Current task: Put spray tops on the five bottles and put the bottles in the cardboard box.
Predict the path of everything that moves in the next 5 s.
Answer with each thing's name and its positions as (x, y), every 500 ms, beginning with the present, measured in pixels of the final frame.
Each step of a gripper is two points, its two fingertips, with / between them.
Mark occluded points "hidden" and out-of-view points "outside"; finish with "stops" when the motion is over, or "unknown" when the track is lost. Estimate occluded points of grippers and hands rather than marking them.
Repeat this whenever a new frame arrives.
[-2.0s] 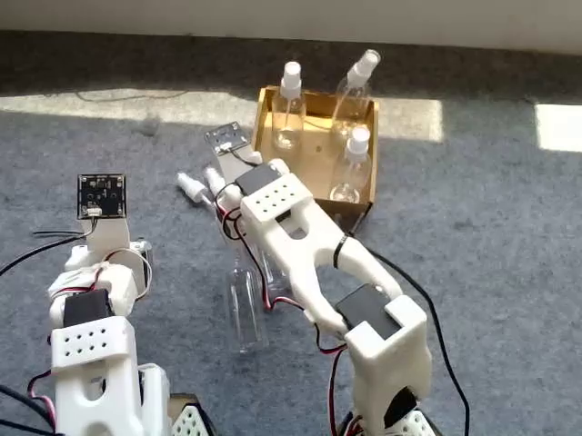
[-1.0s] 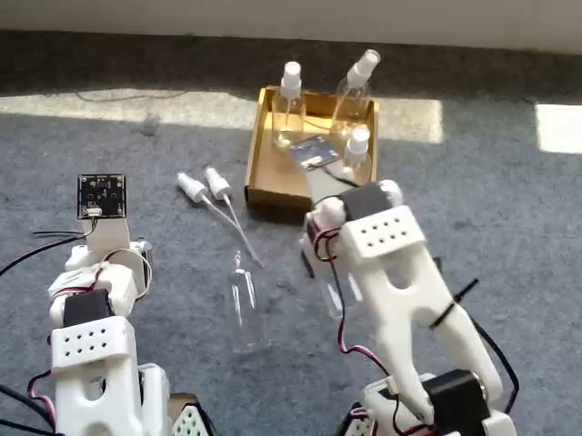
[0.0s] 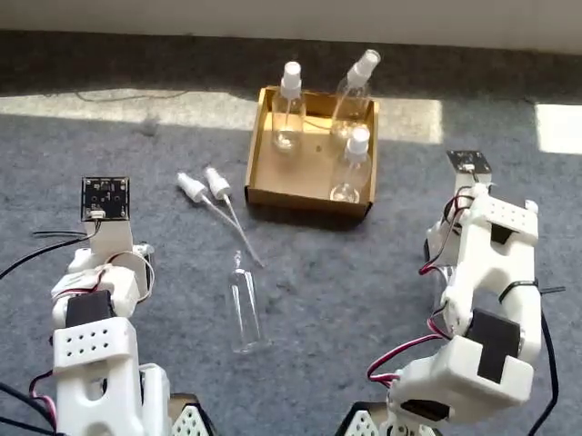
clear plastic bottle: (449, 277) (457, 274) (453, 274) (456, 267) (462, 241) (456, 195) (433, 200) (387, 225) (344, 247) (343, 250) (341, 253)
clear plastic bottle: (245, 305) (245, 305) (245, 305) (245, 305) (245, 305) (245, 305) (245, 305) (245, 305) (245, 305) (235, 311) (223, 318)
white spray top with tube: (208, 205) (208, 205) (208, 205) (208, 205) (208, 205) (208, 205) (208, 205) (210, 204) (211, 202) (209, 211) (206, 227)
left gripper: (117, 257)/(130, 257) (117, 257)/(130, 257) (119, 259)/(132, 259) (118, 258)/(131, 258) (114, 251)/(127, 251) (118, 228)/(134, 229) (128, 204)/(154, 200) (146, 196)/(174, 188) (164, 194)/(192, 182) (175, 198)/(198, 189) (187, 202)/(205, 196)
right gripper: (429, 258)/(467, 264) (437, 253)/(476, 263) (430, 255)/(478, 263) (439, 244)/(477, 254) (441, 213)/(482, 223) (431, 163)/(475, 163) (398, 166)/(447, 159) (357, 190)/(405, 182) (319, 214)/(366, 204) (317, 220)/(364, 208) (316, 225)/(362, 213)

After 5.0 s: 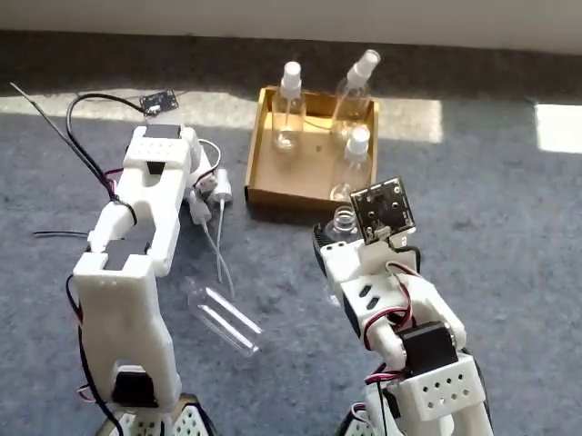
clear plastic bottle: (341, 253) (339, 250) (303, 249) (296, 243) (296, 251) (298, 250) (306, 235) (314, 220) (294, 171) (272, 139) (271, 139)
white spray top with tube: (206, 227) (165, 163) (128, 65) (282, 116) (321, 134) (327, 138) (328, 156) (329, 174) (302, 132) (278, 97) (276, 98)
white spray top with tube: (221, 209) (222, 203) (233, 214) stops
left gripper: (187, 202)/(205, 196) (146, 137)/(166, 132) (102, 4)/(140, 2) (276, 55)/(313, 63) (328, 72)/(361, 84) (319, 82)/(353, 92) (247, 124)/(290, 131) (175, 167)/(227, 170) (127, 212)/(178, 209) (115, 231)/(162, 224) (115, 231)/(162, 223)
right gripper: (316, 225)/(362, 213) (316, 218)/(360, 209) (278, 226)/(321, 210) (270, 221)/(306, 203) (273, 236)/(316, 212) (274, 231)/(318, 209) (282, 212)/(328, 196) (289, 194)/(339, 182) (269, 143)/(317, 133) (249, 108)/(294, 99) (250, 106)/(292, 98)

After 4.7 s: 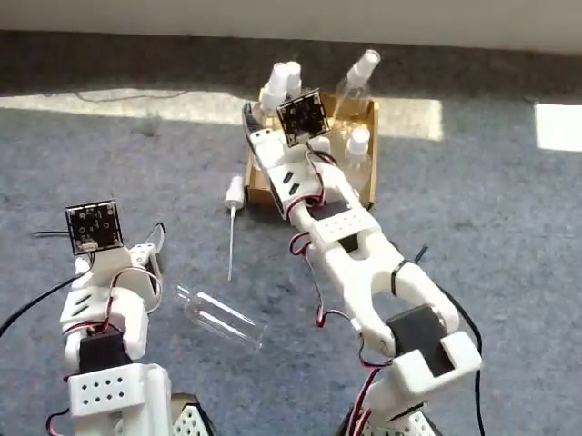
clear plastic bottle: (268, 137) (273, 140) (277, 142) (280, 144) stops
white spray top with tube: (274, 96) (278, 100) (283, 103) (285, 105) (285, 105) (284, 105) (284, 106) (285, 106) (285, 113) stops
right gripper: (246, 104)/(290, 96) (252, 107)/(294, 99) (257, 109)/(297, 101) (260, 110)/(299, 103) (261, 110)/(300, 102) (261, 110)/(301, 102) (261, 110)/(301, 102) (261, 111)/(302, 103) (261, 118)/(302, 107) stops

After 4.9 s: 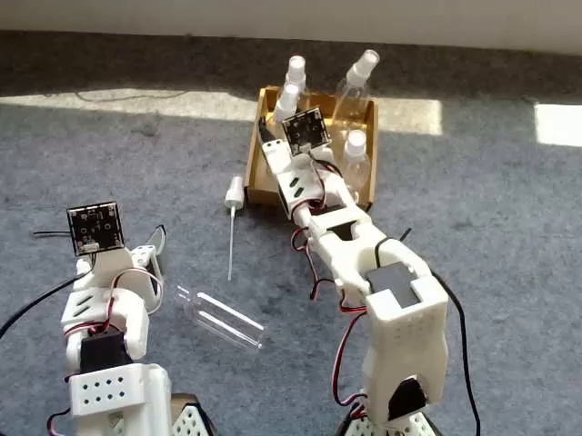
clear bottle with white spray top: (293, 104) (294, 103) (295, 102) (295, 100) (295, 98) (297, 98) (297, 98) (298, 98) (300, 100) (306, 103) (307, 106)
right gripper: (261, 118)/(302, 107) (262, 117)/(303, 107) (262, 117)/(304, 106) (263, 116)/(305, 105) (261, 116)/(305, 103) (261, 115)/(307, 102) (261, 115)/(308, 101) (261, 115)/(309, 100) (261, 115)/(312, 98) (260, 105)/(312, 86) (260, 88)/(320, 73)

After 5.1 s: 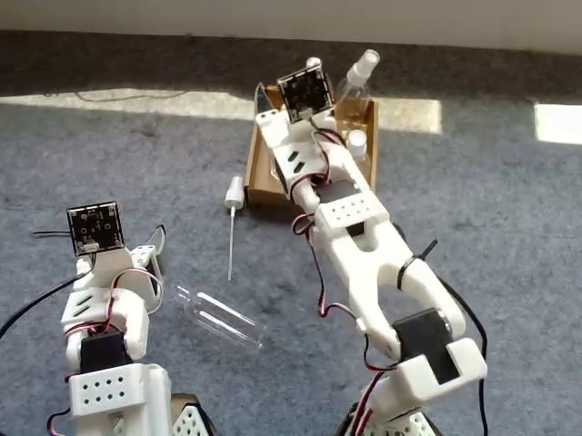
clear plastic bottle: (223, 319) (223, 319) (223, 319) (223, 319) (223, 319) (221, 318) (214, 317) (212, 318) (218, 319) (246, 322) (394, 267)
left gripper: (115, 232)/(163, 225) (116, 232)/(163, 226) (115, 233)/(161, 227) (98, 236)/(144, 229) (30, 257)/(68, 238) outside outside outside outside outside (114, 195)/(164, 204)
right gripper: (260, 84)/(322, 71) (271, 122)/(337, 102) (293, 159)/(359, 137) (381, 197)/(427, 186) (287, 263)/(316, 230) (214, 310)/(236, 272) (192, 322)/(214, 285) (189, 329)/(208, 294) (197, 327)/(214, 297) (220, 325)/(240, 298) (363, 264)/(402, 253)

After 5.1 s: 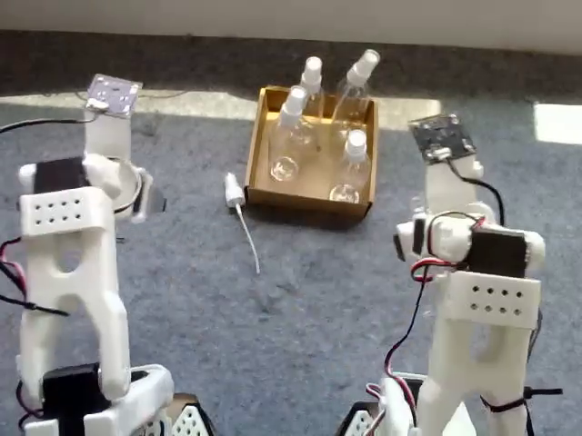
clear plastic bottle: (434, 253) (472, 264) (470, 263) (468, 265) (468, 265) (468, 266) (468, 270) (466, 272) (456, 272) (453, 272) (461, 261)
white spray top with tube: (239, 212) (239, 212) (239, 212) (240, 213) (243, 217) (228, 224) (200, 231) (194, 233) stops
left gripper: (114, 195)/(164, 204) (175, 188)/(214, 184) (190, 193)/(228, 187) (201, 194)/(237, 188) (205, 197)/(236, 190) (200, 202)/(230, 199) (183, 216)/(217, 224) (176, 226)/(212, 235) (173, 229)/(212, 237) stops
right gripper: (401, 248)/(446, 242) (442, 249)/(484, 255) (439, 248)/(483, 254) (437, 251)/(481, 256) (437, 251)/(481, 256) (437, 252)/(481, 257) (437, 257)/(480, 262) (435, 260)/(478, 264) (426, 257)/(470, 259) (427, 255)/(470, 259) (434, 243)/(478, 248)

